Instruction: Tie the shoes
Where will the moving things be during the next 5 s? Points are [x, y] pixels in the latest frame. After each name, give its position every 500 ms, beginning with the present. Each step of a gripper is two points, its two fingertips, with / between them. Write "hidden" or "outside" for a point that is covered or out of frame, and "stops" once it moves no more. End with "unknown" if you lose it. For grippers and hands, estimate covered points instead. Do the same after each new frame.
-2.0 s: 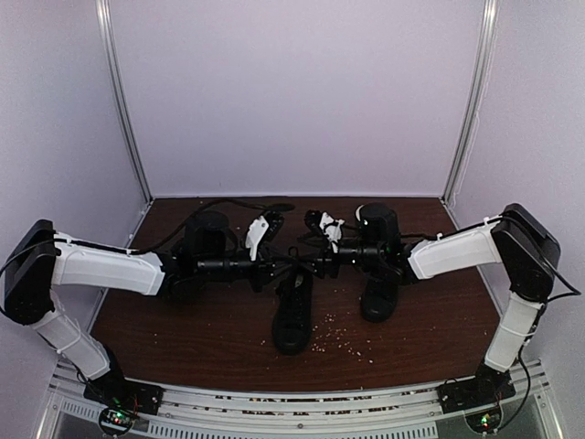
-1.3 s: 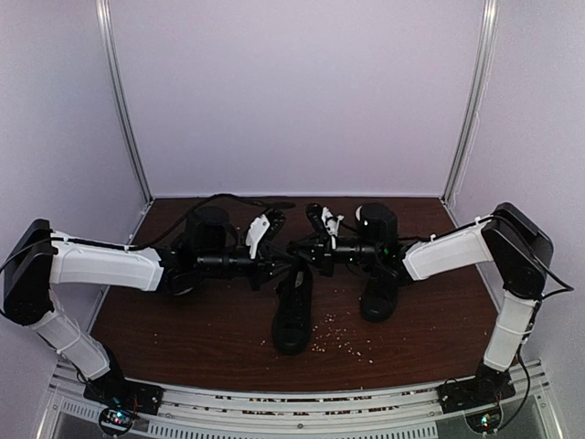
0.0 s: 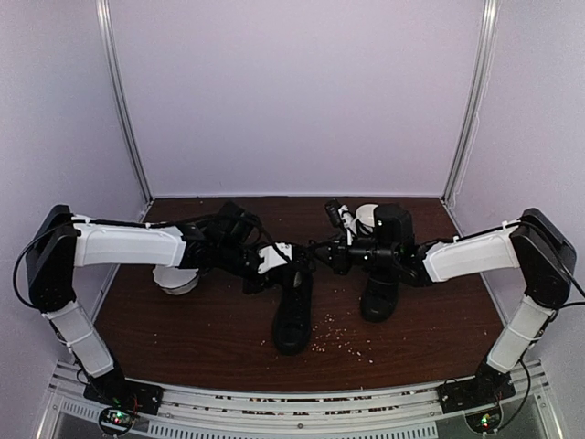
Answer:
robot's left gripper: [288, 281]/[288, 281] [287, 271]/[287, 271] [284, 269]/[284, 269] [284, 271]/[284, 271] [280, 270]/[280, 270] [277, 274]/[277, 274] [277, 275]/[277, 275] [278, 274]/[278, 274] [277, 275]/[277, 275] [274, 280]/[274, 280] [276, 293]/[276, 293]
robot's right gripper: [306, 251]/[306, 251] [284, 282]/[284, 282] [274, 293]/[274, 293] [287, 316]/[290, 312] [314, 308]/[321, 300] [289, 315]/[295, 308] [271, 326]/[275, 321] [276, 322]/[282, 316] [284, 318]/[285, 318] [303, 301]/[303, 301] [317, 298]/[317, 298]

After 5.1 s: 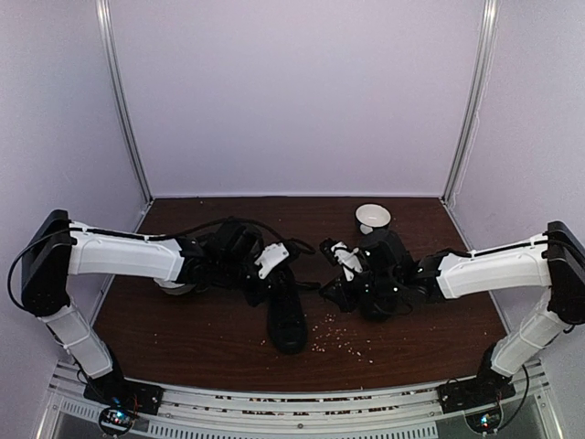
robot's left gripper: [281, 289]/[281, 289] [296, 288]/[302, 309] [268, 266]/[271, 275] [282, 279]/[285, 291] [281, 286]/[283, 295] [276, 284]/[276, 284] [226, 269]/[226, 269] [189, 271]/[189, 271] [171, 278]/[171, 278] [150, 284]/[150, 284] [142, 285]/[142, 285]
robot's right gripper: [320, 294]/[320, 294] [323, 292]/[323, 292] [323, 293]/[323, 293] [322, 293]/[322, 293] [322, 293]/[322, 293] [327, 291]/[327, 291] [345, 292]/[345, 292] [367, 284]/[367, 284] [399, 293]/[399, 293] [405, 298]/[405, 298] [408, 300]/[408, 300]

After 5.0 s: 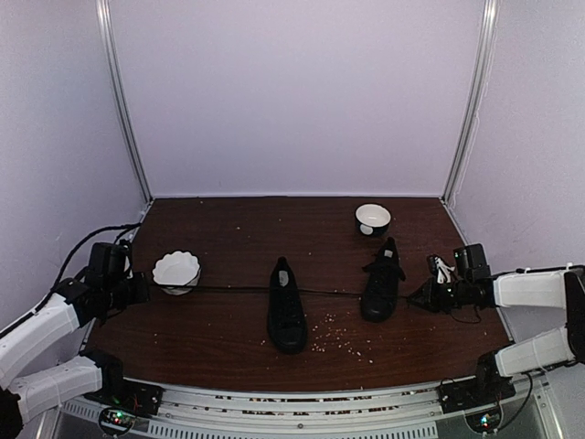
black sneaker: [286, 309] [286, 309] [288, 311] [291, 316] [296, 326] stops
robot's left gripper: [142, 285]/[142, 285] [192, 282]/[192, 282] [263, 306]/[263, 306] [279, 310]/[279, 310] [282, 320]/[282, 320] [267, 270]/[267, 270] [242, 213]/[242, 213] [247, 207]/[247, 207] [235, 213]/[235, 213] [262, 329]/[266, 339] [283, 289]/[301, 312]
robot's right gripper: [408, 300]/[408, 300] [365, 274]/[365, 274] [310, 316]/[310, 316] [307, 332]/[307, 332] [318, 337]/[318, 337] [350, 329]/[350, 329] [324, 316]/[334, 292] [281, 290]/[286, 281] [286, 285]/[286, 285] [298, 294]/[298, 294] [295, 290]/[295, 290]

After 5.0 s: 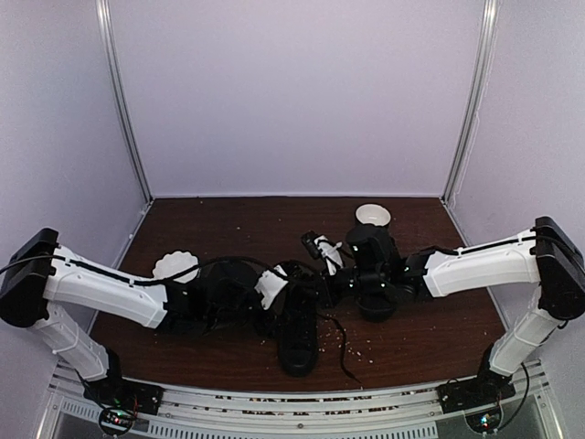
robot's left gripper: [282, 290]/[299, 314] [294, 295]/[303, 304] [297, 298]/[297, 298] [297, 299]/[297, 299] [297, 299]/[297, 299] [298, 300]/[298, 300] [297, 300]/[297, 300] [297, 300]/[297, 300] [297, 300]/[297, 300] [298, 299]/[298, 299] [294, 296]/[300, 303]
robot's right gripper: [295, 291]/[295, 291] [295, 291]/[295, 291] [296, 293]/[297, 293] [331, 319]/[345, 310] [345, 381]/[356, 369] [360, 341]/[360, 341] [291, 241]/[291, 241] [264, 245]/[276, 244] [305, 262]/[315, 260] [291, 274]/[300, 275] [296, 284]/[296, 284]

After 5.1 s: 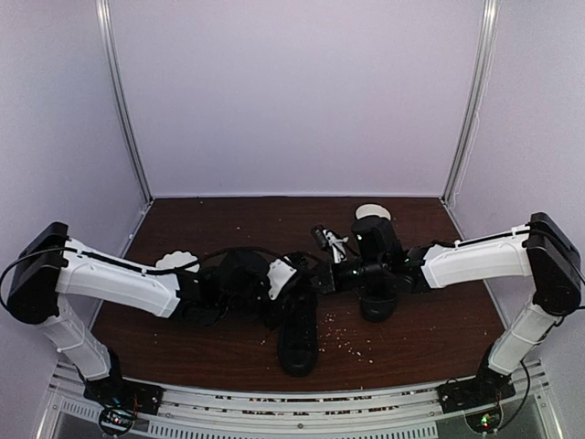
robot's left gripper: [287, 286]/[301, 303] [249, 278]/[266, 293] [254, 308]/[267, 325] [262, 319]/[262, 319] [249, 297]/[249, 297] [258, 336]/[258, 336] [348, 344]/[348, 344] [368, 331]/[364, 345] [338, 313]/[335, 331] [283, 307]/[286, 329] [302, 301]/[304, 319]
robot's right gripper: [297, 285]/[297, 285] [300, 288]/[300, 288] [300, 288]/[300, 288] [301, 288]/[301, 288] [298, 282]/[298, 282] [296, 272]/[296, 272] [296, 275]/[296, 275] [297, 279]/[297, 279] stops

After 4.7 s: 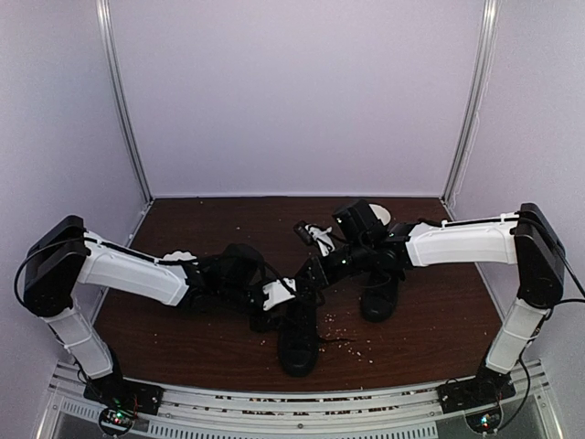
robot's left gripper: [294, 304]/[296, 325] [305, 302]/[306, 317] [300, 305]/[302, 324] [301, 301]/[301, 320] [307, 309]/[307, 309] [307, 307]/[307, 307] [306, 308]/[306, 308] [305, 308]/[305, 308] [292, 306]/[293, 317] [295, 309]/[296, 318] [293, 314]/[294, 321]
robot's right gripper: [294, 281]/[294, 281] [296, 280]/[296, 280] [294, 284]/[294, 284] [289, 282]/[289, 282] [288, 280]/[297, 277] [319, 269]/[328, 267] [317, 310]/[322, 308] [315, 309]/[315, 309] [310, 300]/[310, 300] [310, 305]/[316, 301] [318, 317]/[324, 310]

